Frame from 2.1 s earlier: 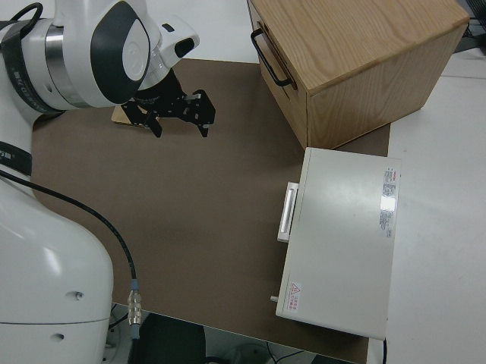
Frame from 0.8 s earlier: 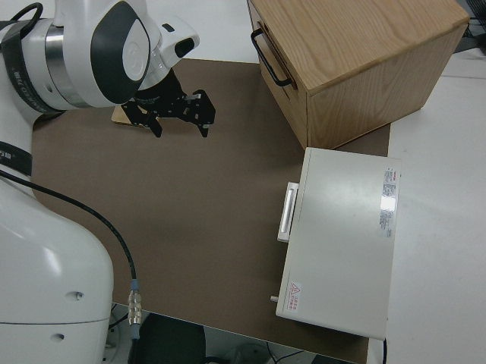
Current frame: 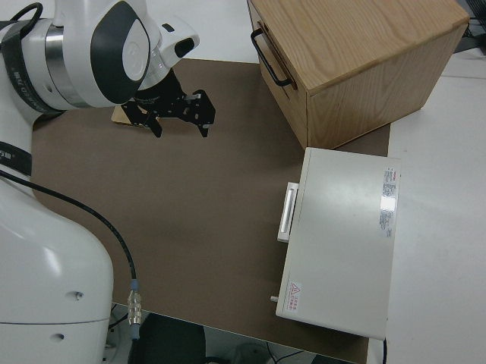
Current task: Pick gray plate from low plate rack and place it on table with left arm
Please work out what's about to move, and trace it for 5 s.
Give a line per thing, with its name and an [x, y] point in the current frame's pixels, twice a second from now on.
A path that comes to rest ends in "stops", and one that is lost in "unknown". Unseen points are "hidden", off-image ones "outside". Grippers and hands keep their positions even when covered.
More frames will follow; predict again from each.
gray plate: hidden hidden hidden hidden [11, 173] [19, 178] [29, 183] [33, 186] [37, 189] stops

